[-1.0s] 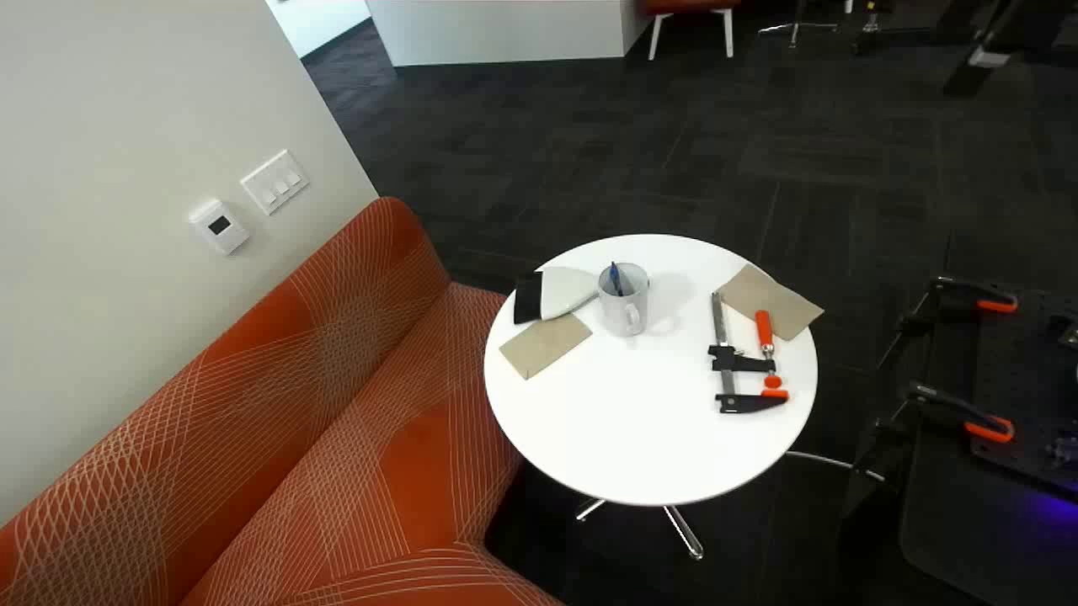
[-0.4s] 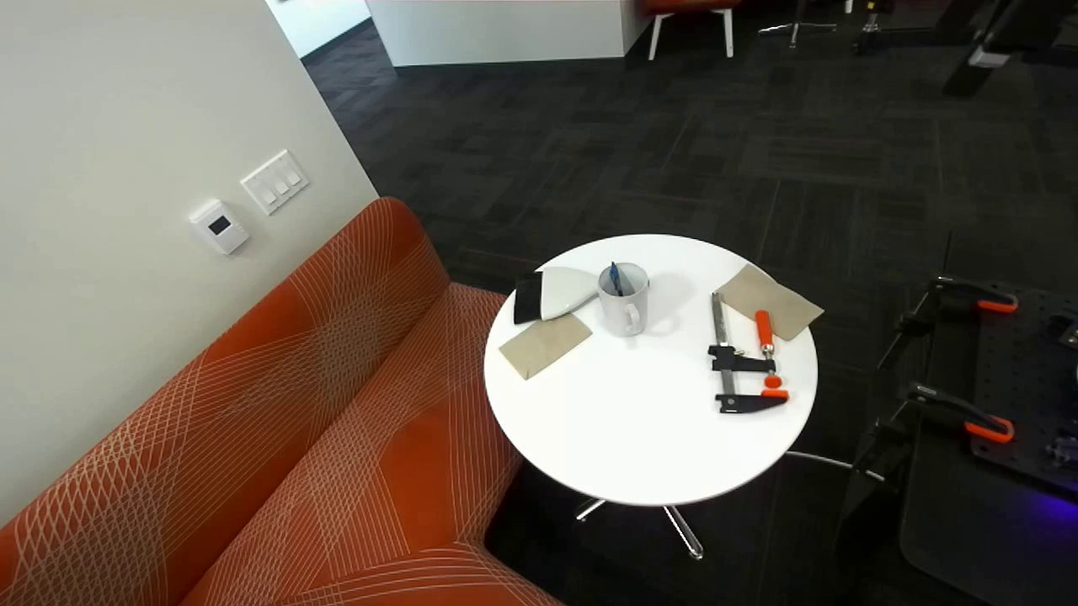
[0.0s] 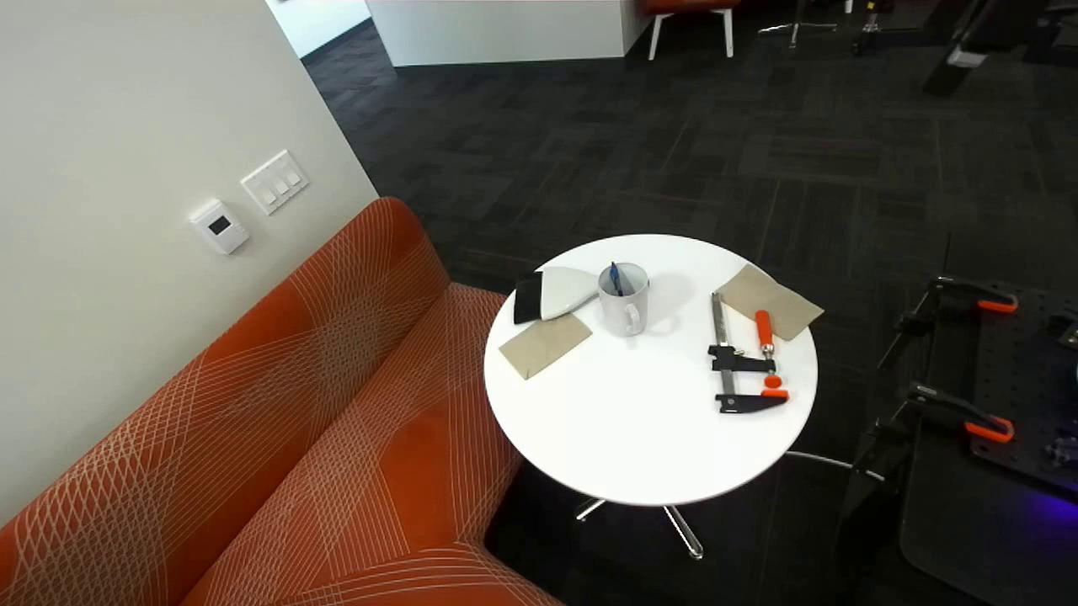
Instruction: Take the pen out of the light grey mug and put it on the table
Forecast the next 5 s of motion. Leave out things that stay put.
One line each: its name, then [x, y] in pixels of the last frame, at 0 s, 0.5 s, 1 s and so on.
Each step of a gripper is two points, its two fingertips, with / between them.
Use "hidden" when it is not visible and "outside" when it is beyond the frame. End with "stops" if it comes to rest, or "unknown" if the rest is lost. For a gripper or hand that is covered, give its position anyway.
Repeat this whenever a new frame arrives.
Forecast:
gripper: [925, 30]/[928, 84] [830, 70]/[806, 115] [743, 124]/[703, 163] [694, 157]/[645, 191] [666, 190]/[620, 220] [662, 192]/[616, 221] [663, 221]/[617, 247] [652, 239]/[608, 260] [640, 260]/[610, 275] [636, 270]/[611, 282] [631, 277]/[617, 284]

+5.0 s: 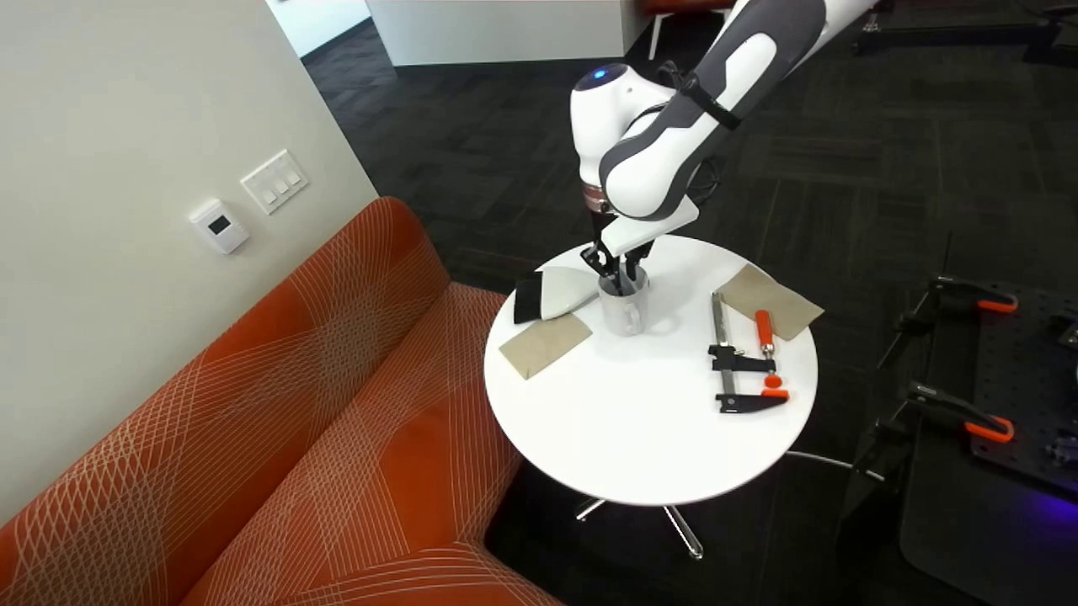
blue pen: [620, 290] [621, 291] [622, 292] [622, 293] [623, 288] [623, 262] [624, 253] [630, 310] [627, 348] [619, 372] [616, 390]
gripper: [631, 277]/[617, 284] [631, 279]/[617, 286] [626, 282]/[613, 289] [619, 285]/[612, 288] [616, 279]/[610, 282] [624, 243]/[616, 247] [622, 226]/[614, 231] [626, 293]/[620, 300] [612, 326]/[608, 334] [611, 363]/[609, 370] [605, 360]/[598, 385]

